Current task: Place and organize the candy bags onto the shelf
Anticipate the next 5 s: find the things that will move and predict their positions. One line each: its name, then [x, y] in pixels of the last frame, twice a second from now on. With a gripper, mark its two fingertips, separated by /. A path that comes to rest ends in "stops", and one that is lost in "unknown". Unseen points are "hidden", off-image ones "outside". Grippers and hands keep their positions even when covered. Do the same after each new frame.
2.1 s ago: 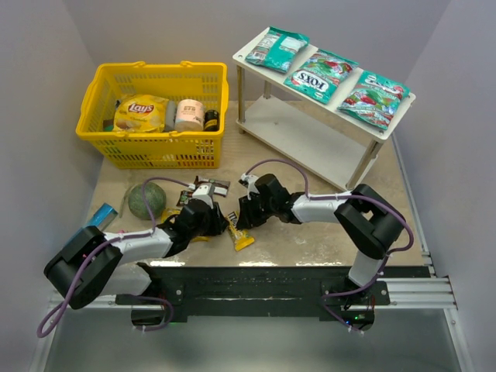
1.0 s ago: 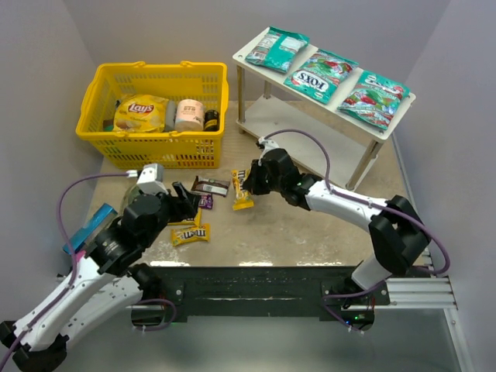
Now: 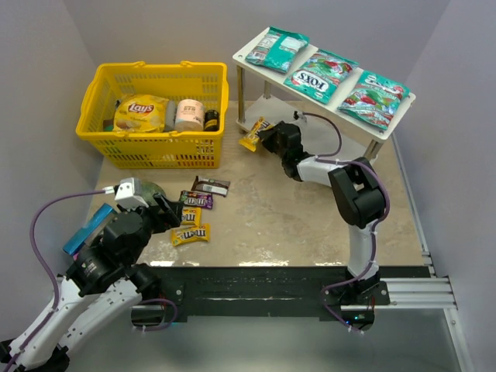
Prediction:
yellow M&M's bag: [256, 134] [264, 118] [263, 112] [263, 113] stops
robot's right gripper: [260, 133]/[260, 133] [268, 118]/[268, 118] [267, 111]/[267, 111] [267, 110]/[272, 114] [272, 115]/[277, 118] [268, 106]/[271, 108] [264, 109]/[267, 110] [265, 109]/[268, 110] [246, 138]/[253, 142] [223, 195]/[235, 197] [205, 207]/[215, 207]

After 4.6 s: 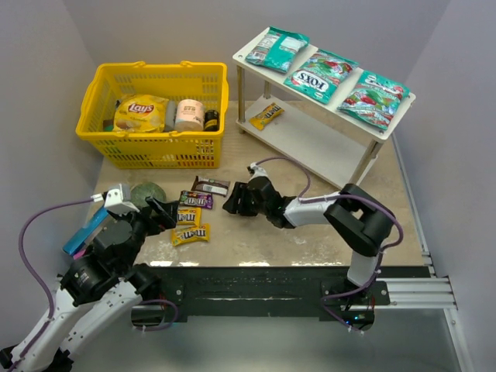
purple M&M's bag: [196, 200] [201, 200] [205, 200] [227, 205] [243, 210] [258, 215] [259, 209] [262, 185] [267, 156] hidden hidden
robot's left gripper: [151, 206]/[177, 201] [154, 206]/[180, 201] [155, 206]/[181, 200] [190, 204]/[214, 203] [218, 202]/[239, 203] [221, 206]/[241, 207] [215, 204]/[235, 205] [188, 194]/[212, 195] [171, 201]/[195, 202] [172, 204]/[197, 205] [172, 204]/[197, 206]
robot's right gripper: [223, 207]/[234, 208] [206, 205]/[216, 205] [218, 202]/[218, 202] [264, 209]/[264, 209] [275, 215]/[287, 215] [269, 216]/[279, 216] [270, 214]/[270, 214] [275, 180]/[275, 180] [288, 146]/[288, 146] [296, 135]/[298, 134] [293, 132]/[306, 129]

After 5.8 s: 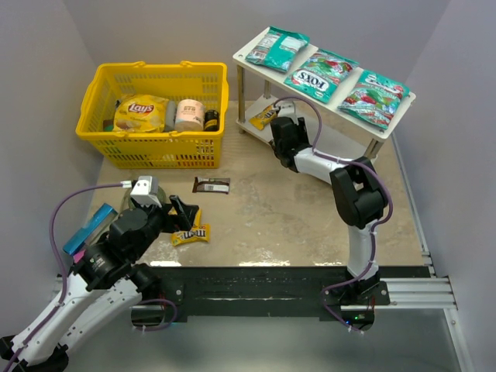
purple M&M's bag: [287, 141] [287, 141] [287, 141] [287, 141] [287, 141] [288, 142] [289, 142] [289, 142] [290, 143] [292, 138] [290, 131]
robot's right gripper: [293, 137]/[306, 134] [294, 137]/[310, 136] [293, 133]/[303, 132] [291, 143]/[300, 141] [291, 142]/[306, 140] [274, 132]/[290, 128] [266, 151]/[280, 143] [267, 149]/[276, 142] [276, 142]/[276, 142] [282, 131]/[282, 131] [277, 132]/[277, 131]

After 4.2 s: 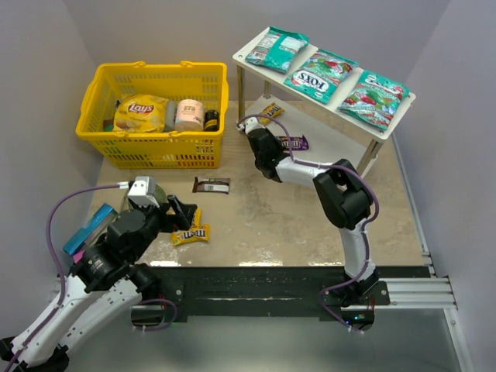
purple M&M's bag: [292, 143] [292, 135] [286, 130] [282, 128] stops
brown candy bag: [212, 185] [212, 185] [212, 185] [212, 185] [212, 185] [212, 185] [212, 185] [212, 185] [211, 185] [230, 198] [256, 214]
robot's left gripper: [170, 204]/[195, 205] [170, 204]/[196, 205] [170, 205]/[196, 205] [170, 205]/[196, 205] [170, 205]/[196, 205] [169, 204]/[195, 205] [171, 203]/[197, 203] [173, 201]/[199, 201] [175, 202]/[200, 202] [185, 205]/[210, 207] [215, 210]/[237, 212]
robot's right gripper: [278, 141]/[279, 141] [281, 126]/[281, 126] [275, 132]/[275, 132] [271, 133]/[271, 133] [265, 139]/[279, 119] [251, 143]/[270, 124] [238, 165]/[254, 163] [224, 184]/[238, 187] [224, 184]/[228, 185] [243, 192]/[243, 192] [276, 211]/[276, 211]

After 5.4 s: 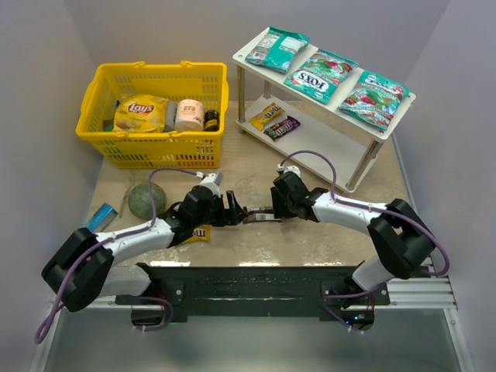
brown candy bag: [262, 214] [262, 214] [261, 213] [260, 212] [259, 212] [260, 206] [277, 169] [307, 130] [309, 131] [304, 138] [304, 140]
robot's left gripper: [230, 215]/[246, 214] [236, 216]/[248, 215] [237, 217]/[250, 216] [243, 214]/[251, 213] [247, 213]/[249, 213] [245, 212]/[245, 212] [267, 173]/[267, 173] [299, 135]/[299, 135] [300, 139]/[300, 139] [297, 145]/[297, 145] [297, 148]/[302, 144]
robot's right gripper: [277, 212]/[291, 209] [268, 207]/[279, 205] [264, 213]/[273, 212] [263, 212]/[272, 210] [263, 212]/[272, 210] [276, 205]/[291, 204] [288, 177]/[309, 175] [290, 179]/[311, 173] [293, 182]/[314, 176] [295, 180]/[317, 174] [303, 176]/[327, 172]

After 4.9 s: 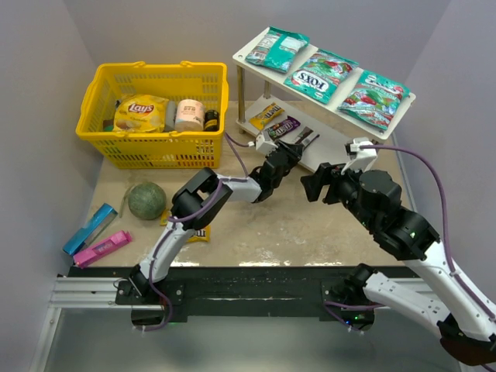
yellow M&M's bag: [190, 234] [190, 234] [190, 234] [190, 234] [190, 234] [193, 234] [209, 234] [233, 231] [237, 232] [239, 232] [241, 232]
robot's left gripper: [297, 148]/[301, 144] [287, 153]/[298, 144] [237, 172]/[258, 160] [197, 202]/[221, 197] [176, 210]/[200, 204] [171, 214]/[195, 208] [178, 220]/[202, 215] [197, 233]/[219, 230] [208, 235]/[223, 232] [216, 233]/[227, 231] [224, 233]/[231, 232]
robot's right gripper: [302, 177]/[325, 173] [309, 173]/[334, 170] [293, 174]/[320, 169] [243, 210]/[263, 208] [205, 235]/[219, 233] [201, 234]/[206, 234] [219, 232]/[219, 232] [247, 229]/[247, 229] [250, 232]/[257, 229] stops

